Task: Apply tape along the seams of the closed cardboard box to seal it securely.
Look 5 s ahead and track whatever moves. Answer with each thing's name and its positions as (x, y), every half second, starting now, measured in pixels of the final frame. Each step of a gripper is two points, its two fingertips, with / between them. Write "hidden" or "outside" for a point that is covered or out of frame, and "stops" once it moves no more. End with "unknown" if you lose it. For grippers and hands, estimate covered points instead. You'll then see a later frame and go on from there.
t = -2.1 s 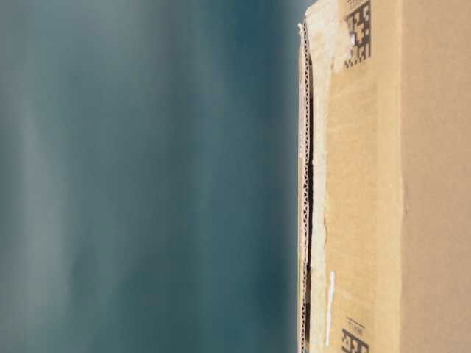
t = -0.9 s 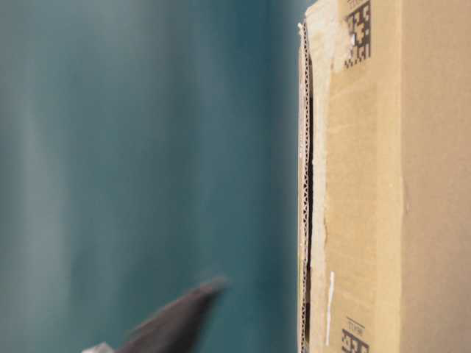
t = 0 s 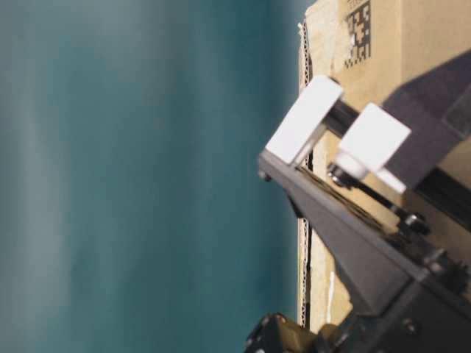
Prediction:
strip of brown tape: hidden hidden hidden (307, 54) (267, 138) (273, 161) (301, 186) (312, 200) stops
left gripper: outside outside outside (270, 91)/(293, 90) (227, 181)/(242, 180) (242, 198)/(254, 199) (285, 225)/(294, 229) (309, 237)/(312, 245) stops
right gripper: outside outside outside outside outside outside outside outside (151, 93)/(140, 94) (203, 172)/(190, 173) (291, 211)/(275, 208)

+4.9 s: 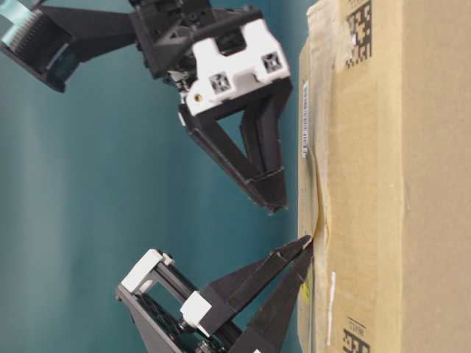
strip of brown tape: (313, 199) (322, 203) (329, 211) (328, 214) (325, 219) (326, 224) (330, 226) (329, 226) (322, 226) (319, 227) (319, 228)
left gripper: (310, 237)/(313, 243) (312, 239)/(320, 242) (319, 245)/(327, 249) (303, 234)/(327, 253) (292, 229)/(327, 262) (295, 234)/(327, 272) (298, 239)/(329, 278) (289, 243)/(322, 277) (228, 234)/(267, 256) (220, 232)/(240, 241) (243, 237)/(258, 245)
right gripper: (281, 210)/(265, 207) (320, 215)/(304, 213) (330, 223)/(311, 218) (331, 221)/(313, 216) (333, 219)/(314, 214) (334, 217)/(316, 212) (336, 209)/(317, 203) (335, 202)/(316, 197) (328, 198)/(308, 193) (312, 188)/(293, 184) (235, 180)/(225, 183)

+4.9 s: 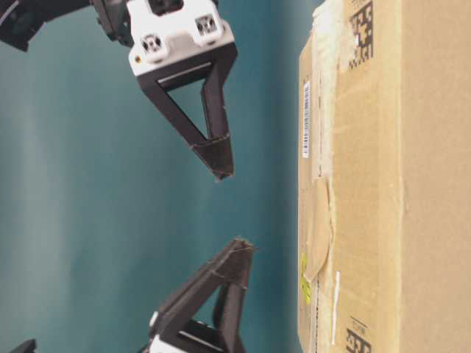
strip of brown tape: (319, 228) (319, 228) (324, 230) (328, 231) (320, 230) (318, 230) (329, 230) (338, 231) (326, 231) (319, 232) (318, 232)
left gripper: (238, 238)/(253, 246) (277, 231)/(289, 238) (317, 231)/(324, 240) (324, 254)/(332, 261) (276, 248)/(287, 254) (268, 234)/(280, 240) (323, 229)/(336, 236) (328, 246)/(342, 253) (270, 279)/(283, 284) (235, 299)/(248, 304) outside
right gripper: (229, 176)/(219, 179) (274, 208)/(265, 211) (319, 229)/(310, 230) (332, 213)/(322, 214) (287, 206)/(277, 208) (275, 214)/(265, 217) (324, 228)/(313, 230) (330, 213)/(320, 215) (263, 176)/(251, 178) (223, 154)/(210, 155) outside

